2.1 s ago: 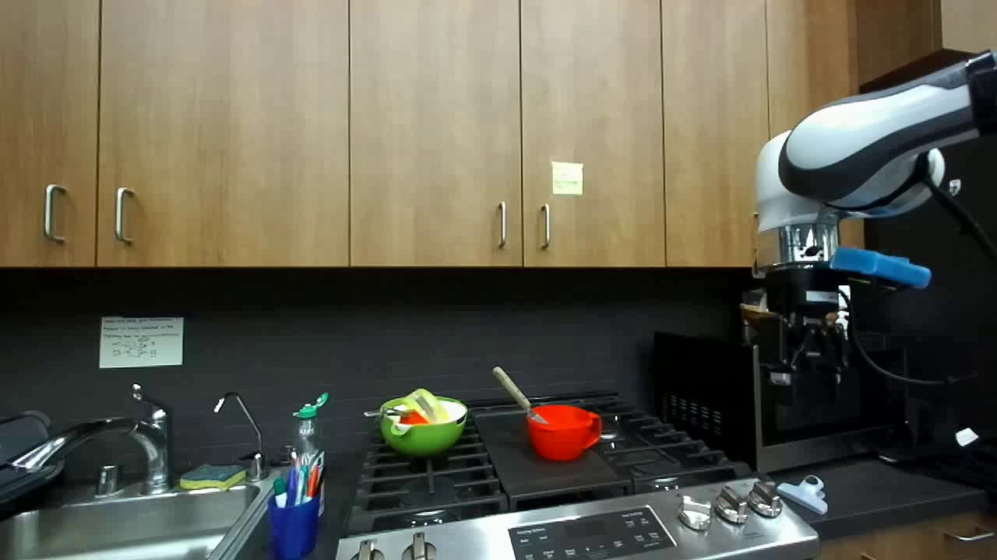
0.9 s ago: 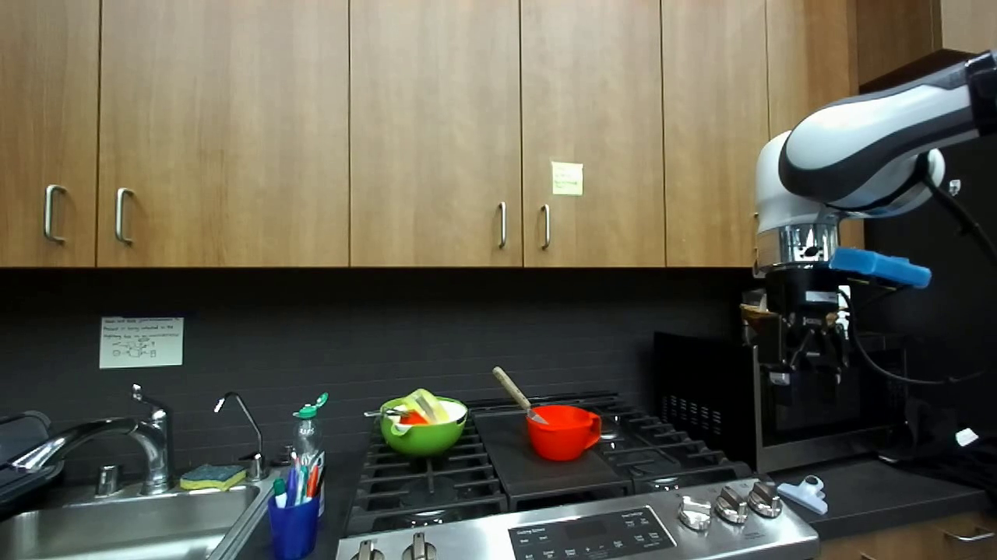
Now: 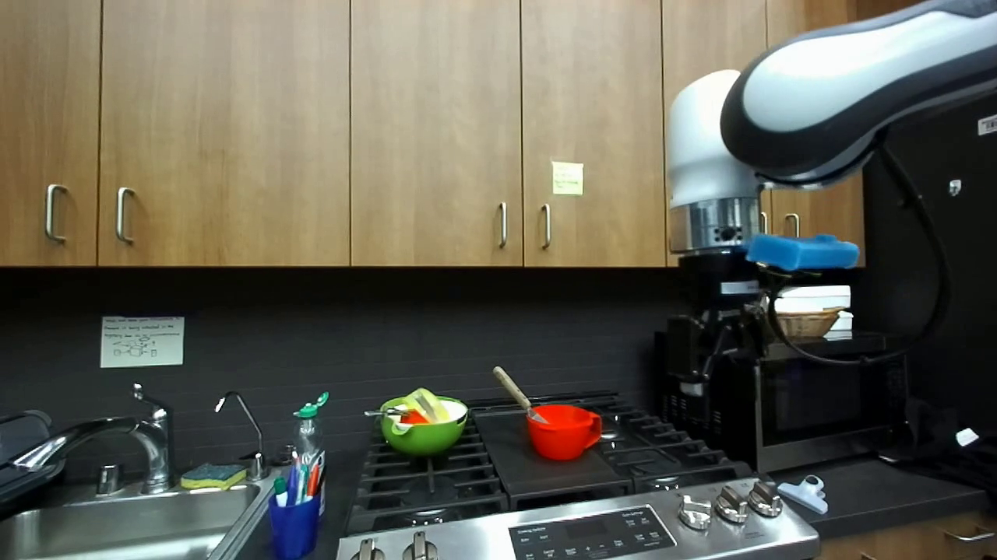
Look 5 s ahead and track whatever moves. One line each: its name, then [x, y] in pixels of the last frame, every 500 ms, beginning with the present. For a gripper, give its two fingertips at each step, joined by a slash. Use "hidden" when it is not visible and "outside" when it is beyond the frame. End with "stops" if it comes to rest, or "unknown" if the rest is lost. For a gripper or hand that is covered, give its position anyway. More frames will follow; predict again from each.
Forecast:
gripper: [739, 400]/[696, 414] [645, 305]/[579, 314] [665, 275]/[600, 286] [668, 276]/[602, 286] [639, 276]/[581, 282] [676, 274]/[631, 279] [726, 275]/[689, 280] [762, 296]/[725, 305] [817, 296]/[780, 307] [805, 285]/[761, 295] [804, 260]/[753, 269]

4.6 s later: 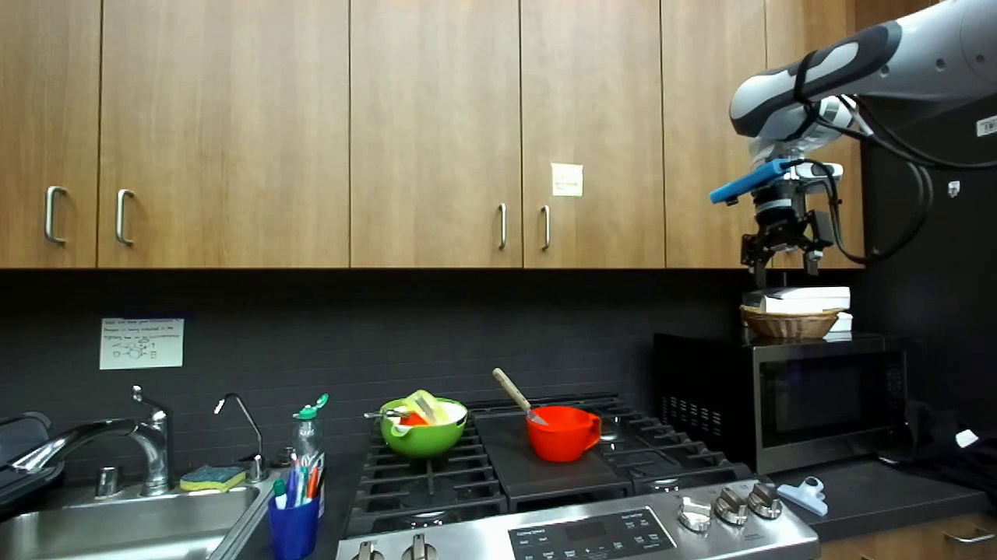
gripper: [806, 279]/[759, 288] [804, 261]/[753, 270] [781, 265]/[735, 271] [738, 287]/[708, 282] [765, 302]/[736, 294] [794, 294]/[757, 289] [814, 276]/[771, 278] [806, 292]/[764, 297] [811, 291]/[771, 303] [809, 286]/[769, 295] [795, 297]/[754, 305]

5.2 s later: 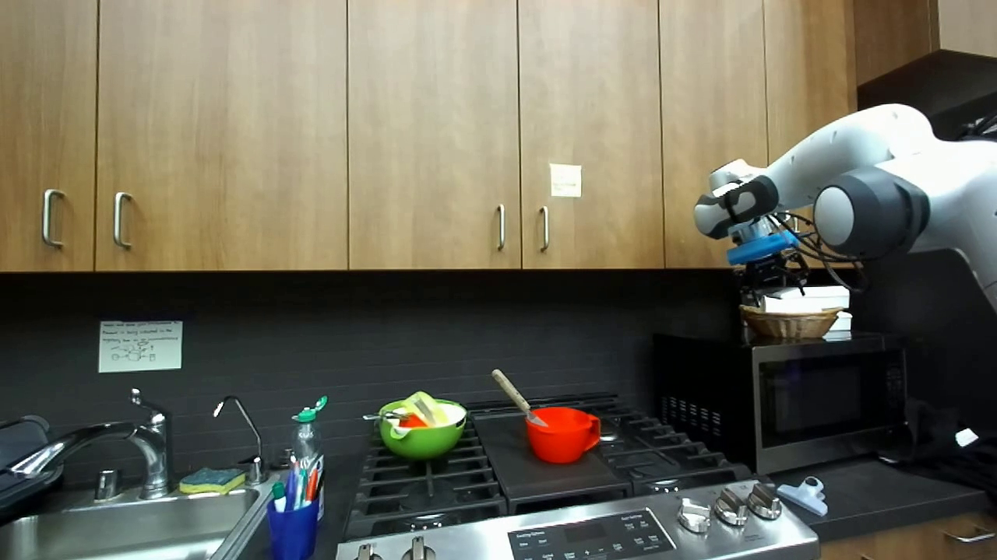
gripper: [800, 297]/[759, 307] [806, 278]/[765, 288] [794, 261]/[755, 273] [782, 277]/[746, 291] [791, 291]/[756, 307] [798, 277]/[762, 293] [797, 277]/[761, 292] [778, 274]/[743, 288] [775, 270]/[741, 284] [790, 277]/[757, 291] [792, 276]/[759, 290]

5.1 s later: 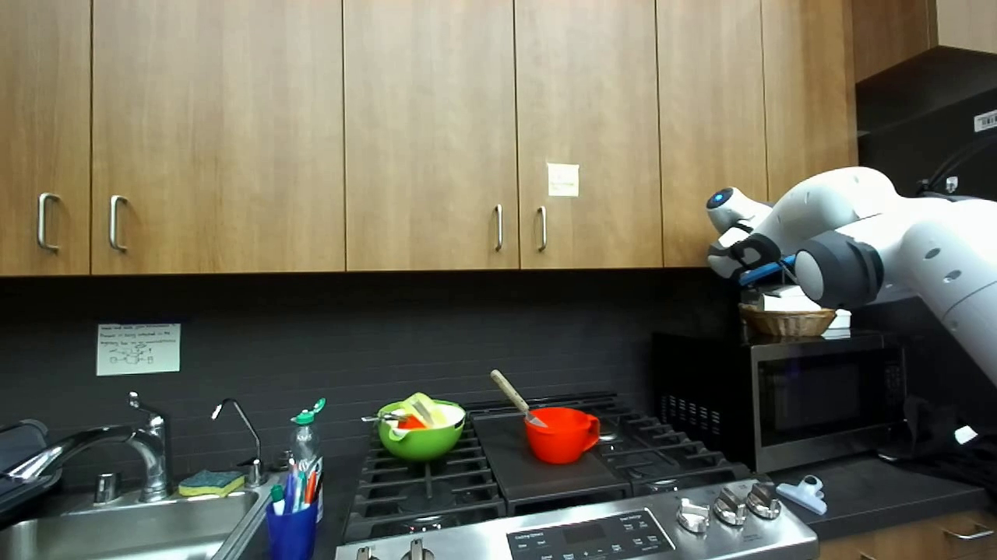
gripper: [792, 276]/[758, 289] [789, 283]/[755, 296] [788, 293]/[754, 304] [789, 280]/[755, 292] [794, 283]/[761, 295] [804, 294]/[770, 307] [809, 291]/[776, 305] [810, 291]/[782, 304] [808, 298]/[798, 303] [811, 299]/[808, 301] [817, 300]/[814, 302]

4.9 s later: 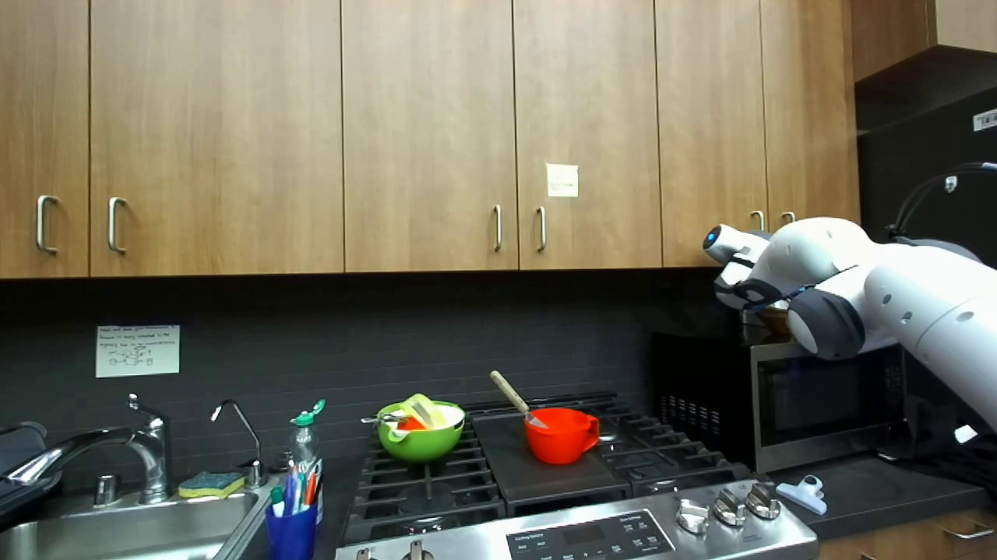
white paper cup: [793, 310] [793, 310] [802, 306] hidden hidden [858, 294] [814, 278] [785, 272] [784, 276] [787, 280] [790, 282]
oval wicker basket: [804, 320] [807, 319] [816, 318] [839, 317] hidden [894, 319] [869, 319] [875, 319] [880, 439] [829, 479] [830, 484]
round wicker basket: [804, 325] [807, 324] [816, 322] [839, 322] hidden [894, 324] [869, 324] [878, 325] [879, 425] [899, 464] [899, 464]
gripper: [815, 300]/[812, 301] [823, 301]/[820, 301] [834, 294]/[831, 295] [861, 297]/[857, 297] [892, 305]/[888, 305] [891, 303]/[887, 302] [832, 277]/[828, 276] [800, 272]/[797, 271] [801, 277]/[797, 276] stops

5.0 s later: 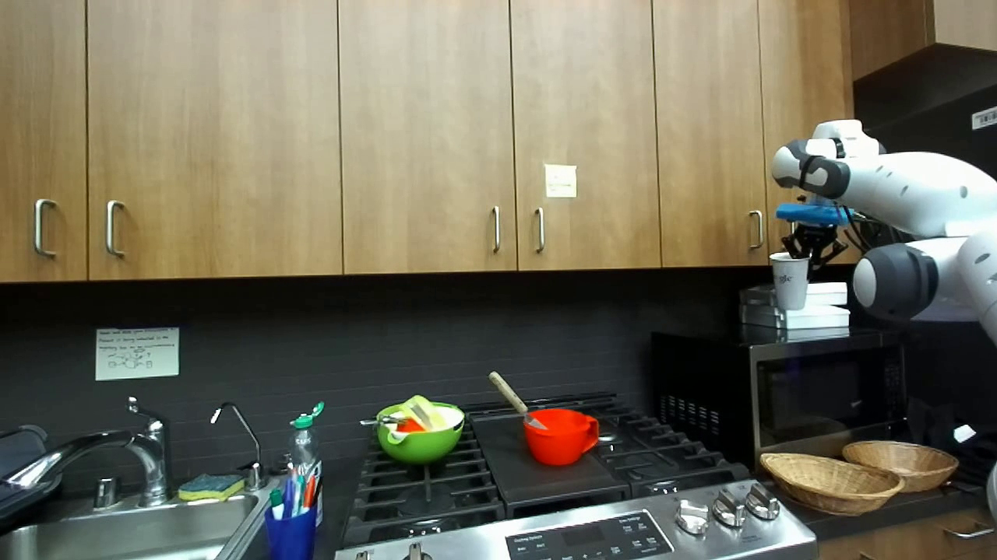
white paper cup: [790, 282] [782, 296] [776, 302] [772, 307] [768, 311] stops
gripper: [808, 278]/[804, 277] [800, 292]/[795, 291] [793, 297]/[789, 297] [789, 303]/[785, 302] [787, 306]/[782, 305] [788, 305]/[774, 304] [790, 305]/[772, 303] [792, 307]/[770, 304] [800, 306]/[760, 301] stops

